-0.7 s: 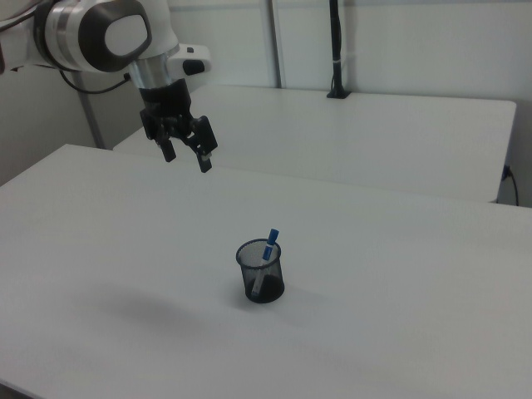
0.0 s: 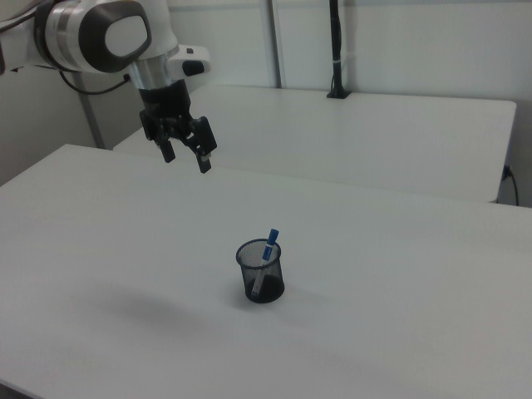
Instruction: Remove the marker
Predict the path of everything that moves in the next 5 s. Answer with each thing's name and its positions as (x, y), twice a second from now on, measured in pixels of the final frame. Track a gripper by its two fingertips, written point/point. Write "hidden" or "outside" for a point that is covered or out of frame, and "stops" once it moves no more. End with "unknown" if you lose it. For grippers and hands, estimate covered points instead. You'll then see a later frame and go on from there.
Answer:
blue and white marker: (264, 263) (264, 263) (264, 263) (264, 263) (264, 263) (256, 255) (226, 224) (195, 192) (182, 215) (170, 244) (164, 259)
gripper: (207, 170)/(174, 161) (210, 170)/(175, 163) (246, 190)/(204, 186) (293, 225)/(259, 216) (293, 242)/(268, 233) (278, 239)/(271, 236) (275, 217)/(270, 215) (217, 160)/(211, 158) (185, 215)/(179, 213) (184, 236)/(178, 234) (188, 243)/(179, 239)

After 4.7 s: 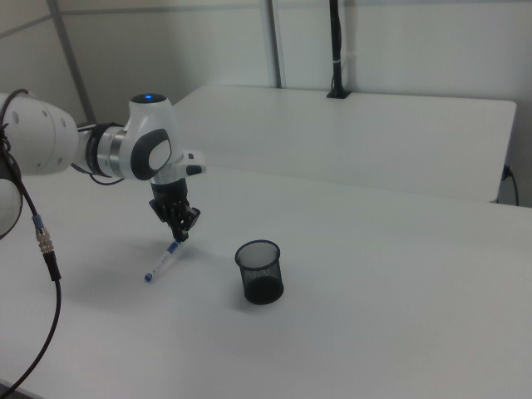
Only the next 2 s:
gripper: (186, 239)/(179, 237) (195, 235)/(176, 228) (188, 191)/(161, 183) (186, 164)/(160, 149) (197, 161)/(164, 148)

